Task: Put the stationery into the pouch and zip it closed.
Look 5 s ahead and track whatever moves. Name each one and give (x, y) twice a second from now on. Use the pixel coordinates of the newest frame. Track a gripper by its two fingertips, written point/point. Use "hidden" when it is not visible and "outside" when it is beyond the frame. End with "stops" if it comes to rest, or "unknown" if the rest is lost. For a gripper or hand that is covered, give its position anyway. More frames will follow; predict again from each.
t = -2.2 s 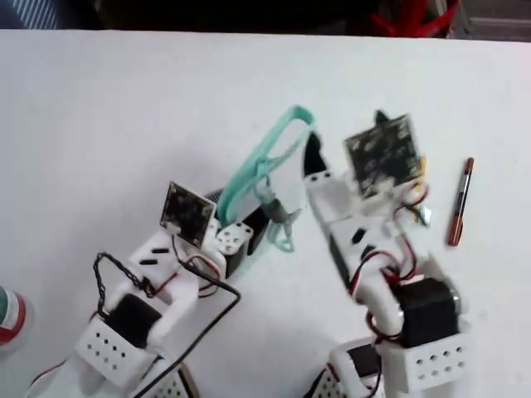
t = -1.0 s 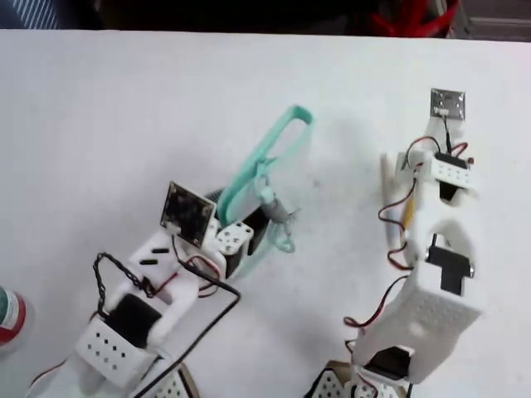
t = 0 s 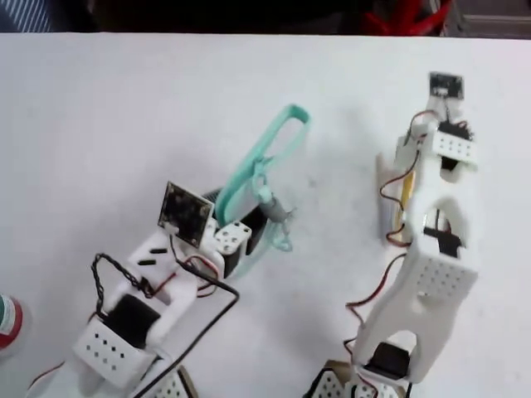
clear pouch with teal trim: (262, 192) (266, 195) (270, 198) (274, 201) (268, 196) (264, 193) stops
yellow pen: (408, 187) (385, 130) (361, 74) (334, 30) (302, 76) hidden hidden hidden (292, 177) stops
red and black pen: (456, 199) (456, 199) (456, 199) (456, 199) (456, 199) (456, 199) (456, 199) (456, 199) (456, 199) (456, 199) (451, 181)
left gripper: (233, 187)/(265, 202) (240, 189)/(270, 206) (247, 192)/(275, 210) (252, 194)/(279, 213) (242, 191)/(271, 209) (236, 189)/(266, 206) stops
right gripper: (407, 170)/(418, 172) (380, 113)/(395, 114) (354, 57)/(371, 56) (324, 10)/(344, 7) (291, 54)/(309, 49) (292, 91)/(339, 75) (337, 113)/(396, 97) (400, 143)/(445, 139) (463, 172)/(495, 182) (456, 176)/(476, 182) (449, 156)/(462, 159)

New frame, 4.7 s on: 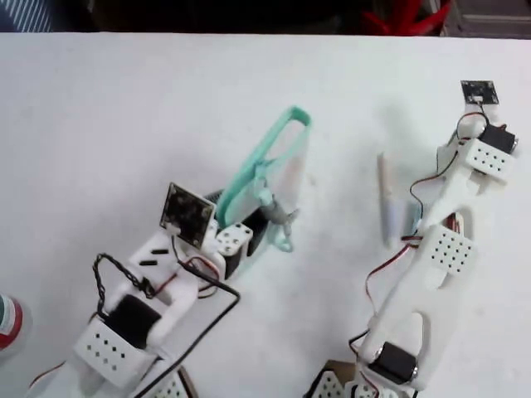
clear pouch with teal trim: (264, 192) (264, 192) (264, 192) (264, 192) (264, 192) (264, 192) (261, 191) (256, 189) (250, 186) (244, 184) (240, 182)
yellow pen: (292, 177) (292, 177) (292, 177) (292, 177) (292, 177) (292, 177) (291, 176) (287, 174) (283, 172) (275, 167) (268, 164)
red and black pen: (456, 199) (447, 169) (393, 166) (363, 107) (332, 49) (308, 48) (291, 72) (282, 109) (273, 147) (263, 161) (256, 159)
left gripper: (236, 189)/(266, 206) (236, 189)/(266, 206) (236, 189)/(266, 206) (236, 189)/(266, 206) (236, 189)/(266, 206) (236, 189)/(266, 206) (233, 188)/(264, 204) (226, 185)/(258, 200) (219, 182)/(253, 196) (209, 178)/(244, 190) (202, 175)/(237, 187)
right gripper: (453, 177)/(469, 182) (446, 141)/(457, 143) (387, 119)/(398, 118) (355, 72)/(371, 70) (323, 26)/(343, 22) (298, 23)/(317, 20) (285, 57)/(312, 51) (288, 129)/(336, 115) (291, 202)/(360, 180) (271, 253)/(332, 225) (249, 276)/(293, 246)

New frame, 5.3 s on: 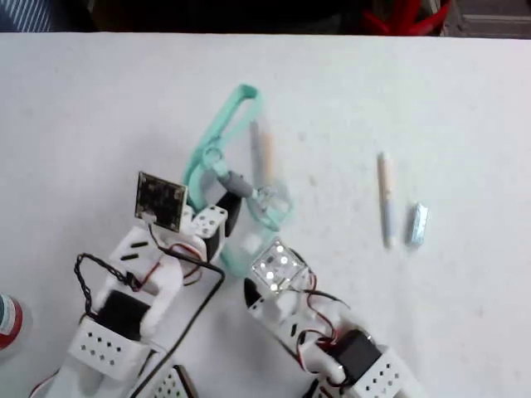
clear pouch with teal trim: (240, 182) (240, 182) (240, 182) (240, 182) (240, 182) (240, 182) (240, 182) (240, 182) (240, 177) (242, 167) (243, 158)
yellow pen: (268, 164) (268, 164) (268, 164) (268, 164) (268, 164) (268, 164) (268, 164) (268, 164) (266, 157) (263, 144) (259, 131)
red and black pen: (256, 159) (256, 159) (256, 159) (256, 159) (256, 159) (256, 159) (256, 159) (256, 159) (255, 154) (252, 145) (249, 136)
left gripper: (202, 175)/(237, 187) (202, 175)/(237, 187) (202, 175)/(237, 187) (202, 175)/(237, 187) (202, 175)/(237, 187) (202, 175)/(237, 187) (202, 175)/(237, 187) (202, 175)/(237, 187) (203, 174)/(238, 184) (205, 174)/(239, 180) (207, 173)/(239, 176)
right gripper: (246, 279)/(290, 248) (221, 281)/(254, 247) (215, 286)/(249, 251) (215, 294)/(251, 261) (218, 294)/(257, 261) (225, 274)/(270, 239) (221, 269)/(267, 236) (217, 279)/(263, 245) (233, 278)/(281, 248) (262, 268)/(312, 243) (290, 258)/(343, 239)

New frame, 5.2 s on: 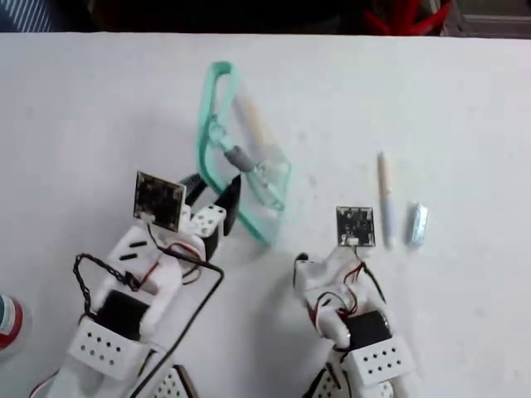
right gripper: (301, 254)/(355, 237) (301, 254)/(355, 237) (301, 254)/(355, 237) (301, 254)/(355, 237) (301, 254)/(355, 237) (298, 255)/(351, 238) (294, 257)/(346, 238) (307, 240)/(357, 228) (320, 222)/(368, 217) (332, 209)/(375, 210) (339, 213)/(363, 214)

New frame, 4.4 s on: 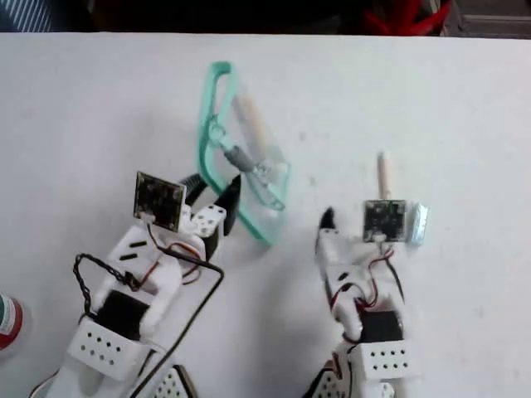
clear pouch with teal trim: (243, 154) (243, 154) (243, 154) (243, 154) (243, 154) (243, 154) (243, 154) (243, 154) (243, 154) (254, 156) (257, 157)
yellow pen: (258, 126) (258, 126) (258, 126) (258, 126) (258, 126) (258, 126) (258, 126) (258, 126) (258, 126) (270, 133) (273, 135)
red and black pen: (248, 133) (248, 133) (248, 133) (248, 133) (248, 133) (248, 133) (248, 133) (248, 133) (248, 133) (257, 135) (260, 136)
light blue eraser: (419, 224) (419, 224) (419, 224) (419, 224) (419, 224) hidden (419, 224) (419, 224) (419, 224) (436, 213) (415, 83)
left gripper: (207, 172)/(240, 174) (207, 172)/(240, 174) (207, 172)/(240, 174) (207, 172)/(240, 174) (207, 172)/(240, 174) (207, 172)/(240, 174) (207, 172)/(240, 174) (207, 172)/(240, 174) (207, 172)/(240, 174) (227, 181)/(258, 185) (231, 183)/(263, 188)
right gripper: (330, 208)/(377, 209) (338, 212)/(365, 213) (342, 218)/(362, 218) (342, 223)/(379, 222) (351, 222)/(387, 223) (396, 221)/(428, 227) (473, 210)/(498, 225) (426, 202)/(459, 209) (413, 213)/(439, 219) (427, 206)/(448, 211) (402, 75)/(431, 75)

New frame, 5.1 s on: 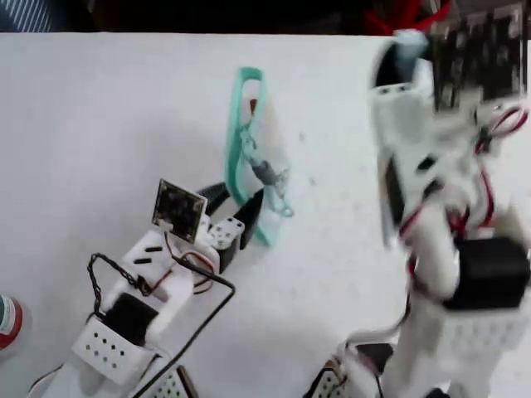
light blue eraser: (409, 51) (279, 46) (238, 50) (251, 61) (253, 65) (248, 59) hidden hidden hidden hidden hidden
right gripper: (394, 43)/(426, 41) (264, 41)/(292, 35) (225, 47)/(249, 38) (240, 61)/(262, 51) (245, 61)/(267, 53) (237, 48)/(263, 43) (236, 37)/(268, 34) (248, 38)/(278, 36) (262, 68)/(300, 61) (351, 128)/(385, 128) (382, 167)/(409, 169)

